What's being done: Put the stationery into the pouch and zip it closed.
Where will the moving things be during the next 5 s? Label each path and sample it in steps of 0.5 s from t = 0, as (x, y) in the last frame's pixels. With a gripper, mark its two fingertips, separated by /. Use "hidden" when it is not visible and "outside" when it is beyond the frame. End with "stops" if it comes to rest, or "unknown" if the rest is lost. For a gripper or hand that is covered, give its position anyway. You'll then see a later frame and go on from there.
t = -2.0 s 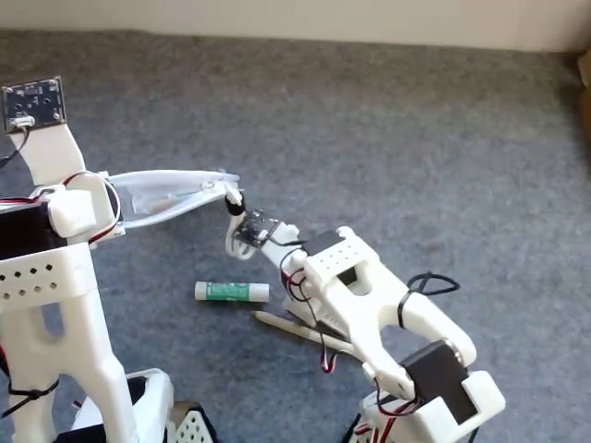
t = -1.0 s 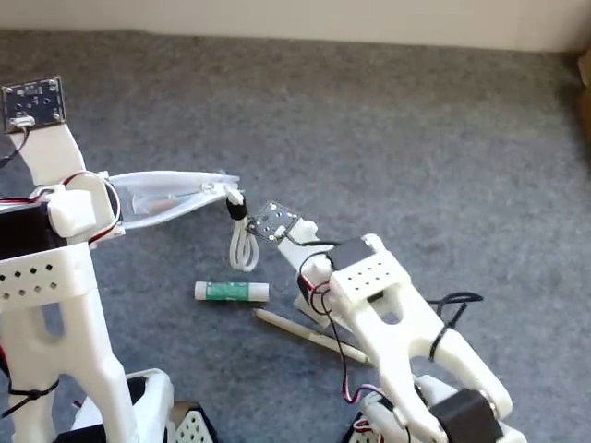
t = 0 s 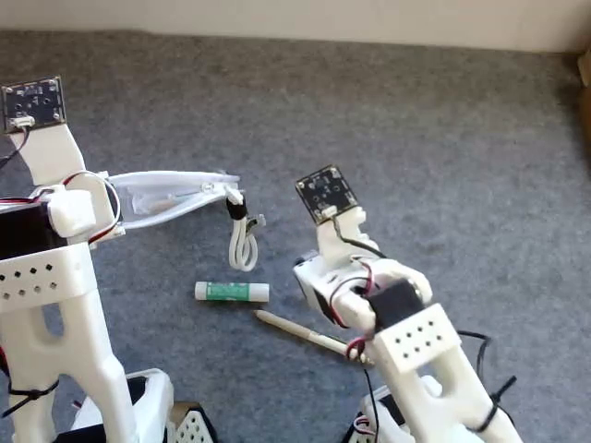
lavender eraser: (311, 262) (313, 242) (284, 220) (241, 214) (198, 203) (162, 186) (152, 190) (153, 198) (154, 203) stops
right gripper: (304, 265)/(320, 257) (297, 238)/(316, 228) (265, 212)/(286, 201) (219, 205)/(240, 191) (177, 199)/(197, 178) (141, 182)/(160, 162) (128, 183)/(147, 166) (134, 187)/(152, 166) (142, 191)/(161, 168) (156, 195)/(175, 171) (170, 198)/(189, 175)

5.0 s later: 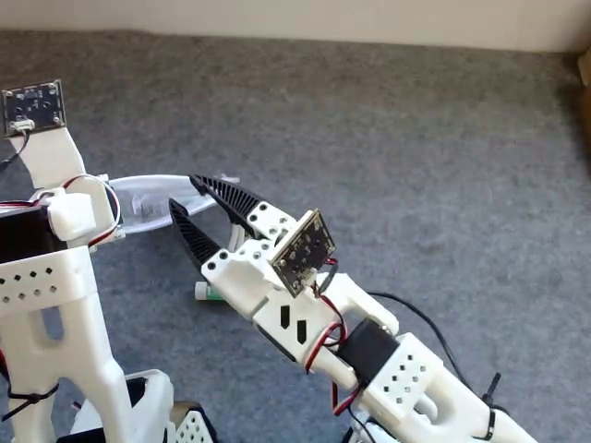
right gripper: (170, 198)/(189, 175) (189, 224)/(208, 201) (214, 247)/(230, 226) (244, 254)/(260, 234) (257, 272)/(273, 255) (257, 305)/(273, 286) (257, 335)/(272, 313) (267, 346)/(283, 324) (276, 345)/(292, 323) (283, 341)/(298, 319) (284, 339)/(300, 318)

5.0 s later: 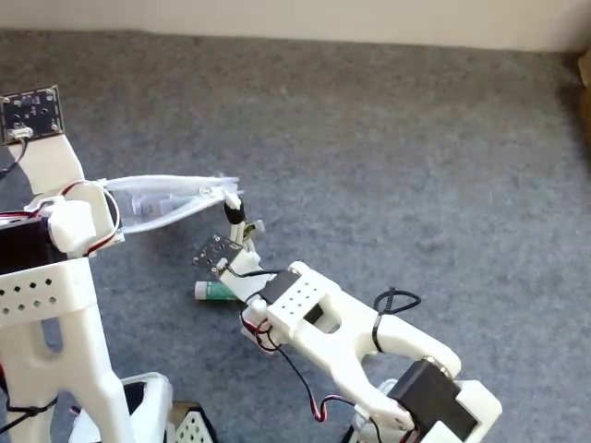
cream pen: hidden hidden (307, 340) (305, 312) (303, 285) (302, 266) (305, 257) (305, 232) (262, 227) (235, 214) (212, 199)
green and white glue stick: (232, 292) (232, 292) (232, 292) (232, 285) (232, 277) stops
right gripper: (284, 339)/(300, 318) (288, 336)/(300, 322) (292, 334)/(299, 325) (289, 306)/(298, 297) (286, 278)/(296, 269) (285, 258)/(296, 250) (287, 248)/(301, 240) (284, 219)/(301, 210) (241, 219)/(259, 207) (212, 208)/(229, 194) (188, 194)/(204, 179)

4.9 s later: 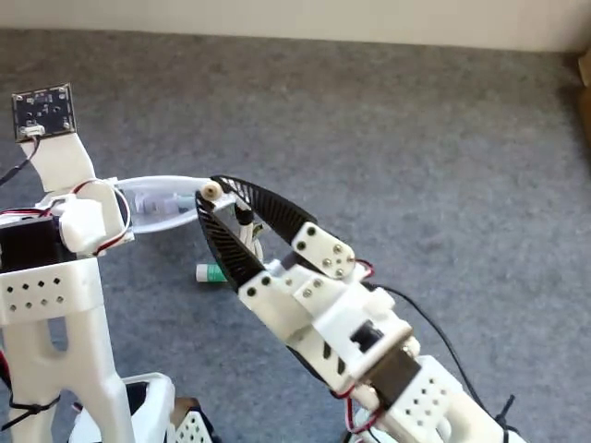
translucent white zipper pouch: (175, 203) (176, 205) (176, 209) (176, 207) (176, 207) (176, 209) (178, 205) (181, 193) (187, 181) (183, 212) (174, 208)
cream pen: (221, 198) (177, 203) (164, 209) (171, 209) (180, 213) (181, 213) (185, 209) hidden hidden (199, 211) (189, 206)
left gripper: (118, 210)/(124, 210) (118, 210)/(124, 210) (118, 212)/(124, 212) (118, 212)/(124, 212) (118, 213)/(124, 213) (118, 214)/(124, 214) (120, 213)/(125, 213) (124, 210)/(129, 210) (131, 205)/(137, 205) (126, 213)/(131, 213) (115, 213)/(120, 213)
right gripper: (197, 192)/(212, 177) (154, 202)/(169, 186) (141, 209)/(154, 194) (147, 206)/(160, 191) (150, 206)/(164, 187) (153, 199)/(162, 189) (161, 188)/(165, 184) (166, 176)/(171, 172) (181, 162)/(187, 157) (218, 161)/(223, 155) (230, 160)/(239, 153)

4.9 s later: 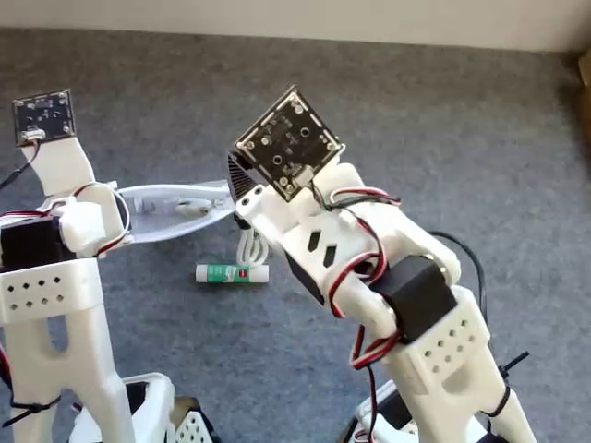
translucent white zipper pouch: (177, 211) (159, 194) (122, 200) (95, 203) stops
lavender eraser: (156, 207) (144, 197) (104, 202) (82, 206) stops
cream pen: (194, 209) (167, 194) (138, 197) (114, 197) stops
green and white glue stick: (233, 273) (233, 273) (233, 273) (233, 273) (233, 273) (233, 273) (237, 275) (263, 276) (272, 275) hidden hidden
left gripper: (118, 215)/(124, 215) (101, 206)/(106, 205) (71, 215)/(77, 213) (48, 222)/(54, 221) stops
right gripper: (229, 155)/(236, 150) (232, 181)/(248, 168) (244, 221)/(263, 203) (245, 242)/(265, 221) (241, 277)/(260, 253) (242, 289)/(259, 263) (249, 291)/(262, 265) (270, 290)/(281, 264) (276, 287)/(284, 267) (271, 284)/(280, 266) (265, 281)/(275, 265)

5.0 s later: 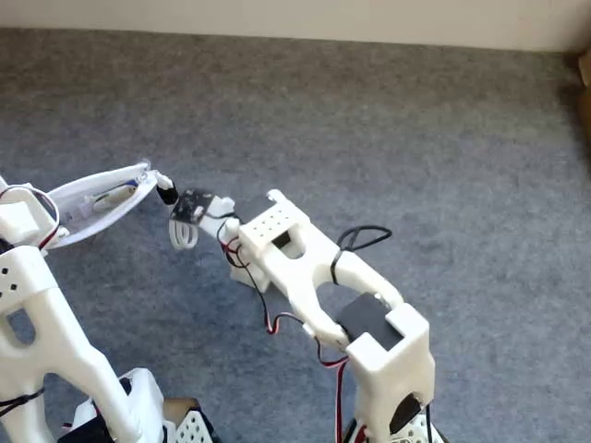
translucent white zipper pouch: (95, 203) (95, 203) (117, 195) (177, 206) (192, 211) stops
lavender eraser: (82, 206) (82, 206) (98, 206) (153, 208) (167, 213) stops
cream pen: (114, 197) (114, 197) (133, 196) (195, 209) (210, 214) (211, 215) (210, 213) hidden (211, 212) stops
green and white glue stick: hidden (276, 265) hidden hidden (331, 164) (277, 178) (237, 156) (205, 157) (189, 181) (179, 189) (198, 174)
left gripper: (48, 222)/(54, 221) (48, 222)/(54, 221) (65, 211)/(70, 209) (121, 213)/(126, 213) (136, 216)/(141, 216) stops
right gripper: (265, 281)/(275, 265) (270, 270)/(284, 258) (293, 211)/(311, 203) (320, 188)/(340, 183) (321, 172)/(343, 167) (263, 184)/(289, 173) (220, 161)/(249, 148) (188, 162)/(217, 147) (170, 182)/(199, 165) (160, 186)/(187, 169) (177, 172)/(211, 153)

